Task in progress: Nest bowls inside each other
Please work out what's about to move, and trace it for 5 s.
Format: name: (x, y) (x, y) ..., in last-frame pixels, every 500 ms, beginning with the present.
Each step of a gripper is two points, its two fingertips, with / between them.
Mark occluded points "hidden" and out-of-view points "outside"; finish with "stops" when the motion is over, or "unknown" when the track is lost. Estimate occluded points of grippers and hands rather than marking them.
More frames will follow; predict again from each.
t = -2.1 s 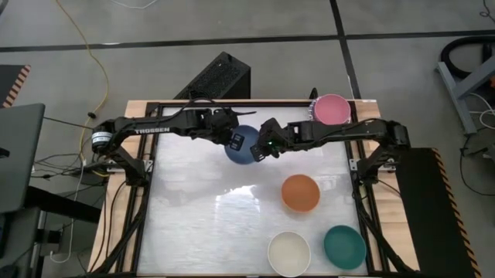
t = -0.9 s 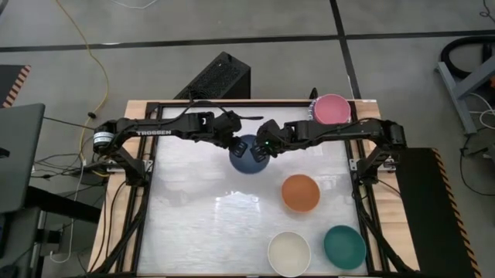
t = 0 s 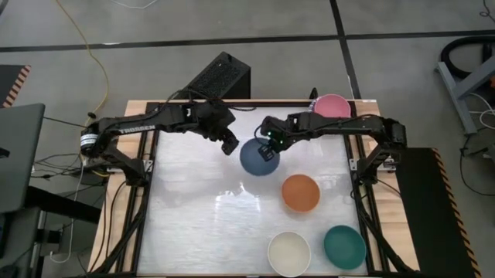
blue bowl: (260, 157) (279, 133) (299, 108) (319, 84) (330, 92) (339, 102) (335, 107) (336, 108) stops
robot's left gripper: (233, 133)/(239, 141) (215, 112)/(222, 120) (205, 105)/(213, 112) (205, 107)/(213, 114) stops
robot's right gripper: (271, 147)/(272, 146) (292, 115)/(292, 115) (329, 97)/(329, 97) (333, 92)/(333, 92) (340, 108)/(341, 108) (342, 119)/(342, 119) (338, 123)/(338, 123) (339, 123)/(340, 124) (338, 120)/(339, 125) (338, 115)/(341, 123) (343, 109)/(347, 114)

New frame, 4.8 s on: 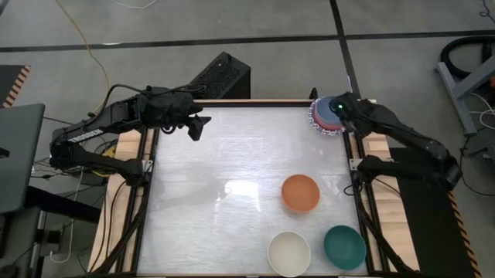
robot's left gripper: (204, 109)/(211, 117) (204, 109)/(211, 117) (204, 110)/(212, 118) (218, 117)/(224, 125) (235, 132)/(240, 141) (236, 133)/(242, 141) (237, 132)/(242, 141) (254, 142)/(258, 151) (265, 157)/(268, 166) (269, 150)/(273, 160) (284, 162)/(288, 173)
robot's right gripper: (339, 112)/(344, 120) (338, 115)/(338, 115) (337, 119)/(338, 119) (345, 109)/(345, 109) (350, 116)/(350, 116) (342, 118)/(343, 119) (340, 120)/(340, 120) (340, 107)/(340, 107) (336, 114)/(336, 114) stops

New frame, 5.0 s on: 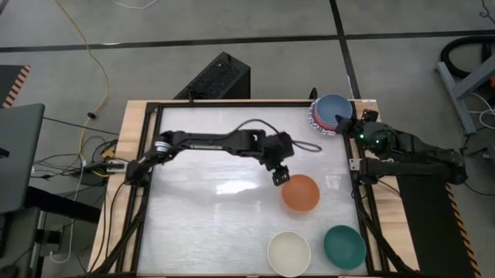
orange bowl: (300, 193) (300, 193) (300, 193) (289, 195) (282, 195) (267, 178) (263, 171) (263, 171) (263, 173) stops
robot's left gripper: (284, 162)/(288, 173) (287, 170)/(290, 181) (290, 170)/(293, 182) (283, 179)/(285, 186) (279, 178)/(279, 178) (261, 161)/(261, 161) (255, 156)/(255, 156) (257, 155)/(257, 155) (258, 161)/(258, 161) (258, 160)/(258, 160) (262, 160)/(262, 160)
robot's right gripper: (334, 116)/(334, 116) (332, 119)/(333, 119) (332, 119)/(333, 119) (332, 119)/(333, 119) (331, 123)/(332, 123) (330, 129)/(330, 129) (310, 147)/(311, 147) (298, 156)/(298, 155) (298, 178)/(300, 174) (295, 185)/(295, 179) (287, 188)/(285, 183)

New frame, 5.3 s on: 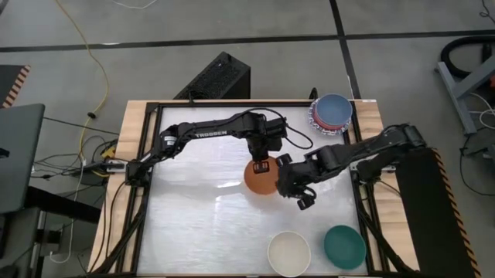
orange bowl: (264, 175) (263, 176) (263, 176) (263, 176) (265, 175) (266, 170) (268, 164) (271, 159) (275, 153) (287, 129) (316, 109)
robot's left gripper: (264, 160)/(264, 160) (263, 160)/(263, 160) (263, 160)/(263, 160) (264, 162)/(264, 162) (266, 162)/(266, 163) (265, 155)/(264, 166) (262, 144)/(261, 156) (259, 138)/(257, 150) (251, 136)/(249, 149) (231, 114)/(231, 128) (208, 99)/(212, 114)
robot's right gripper: (283, 192)/(280, 186) (283, 195)/(278, 189) (284, 192)/(276, 183) (282, 187)/(278, 183) (283, 186)/(282, 185) (283, 184)/(282, 184) (279, 183)/(279, 182) (281, 184)/(280, 184) (285, 180)/(284, 179) (289, 152)/(289, 152) (311, 121)/(311, 121)

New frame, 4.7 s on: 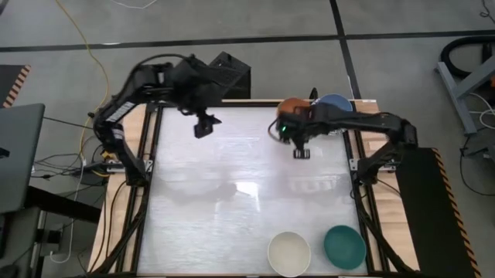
orange bowl: (295, 114) (331, 105) (340, 102) (339, 106) (337, 109) stops
robot's left gripper: (220, 108)/(222, 122) (206, 98)/(209, 113) (205, 99)/(208, 114) (204, 99)/(208, 114) (204, 99)/(208, 114) (204, 99)/(208, 114) (204, 97)/(208, 112) (209, 92)/(213, 108) stops
robot's right gripper: (295, 137)/(295, 137) (318, 117)/(318, 117) (325, 113)/(326, 112) (321, 121)/(321, 121) (321, 121)/(322, 121) (318, 124)/(324, 119) (319, 110)/(325, 106) (330, 118)/(331, 117) (328, 122)/(328, 122) stops

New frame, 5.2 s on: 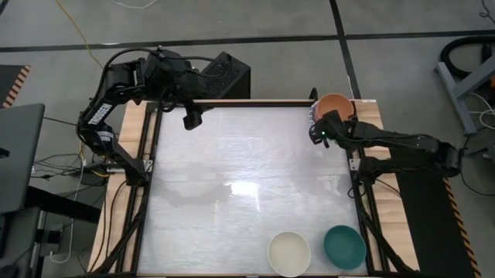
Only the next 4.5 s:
robot's left gripper: (210, 91)/(213, 107) (210, 91)/(213, 107) (210, 91)/(214, 107) (213, 96)/(215, 112) (237, 133)/(233, 148) (255, 166)/(250, 180) (266, 179)/(264, 195) (274, 206)/(275, 221) (280, 224)/(283, 238) (275, 230)/(278, 241)
robot's right gripper: (327, 123)/(327, 122) (320, 119)/(320, 119) (317, 120)/(317, 120) (312, 135)/(312, 135) (310, 166)/(310, 166) (322, 184)/(322, 184) (331, 190)/(331, 190) (328, 187)/(328, 186) (329, 191)/(329, 190) (329, 191)/(329, 191)

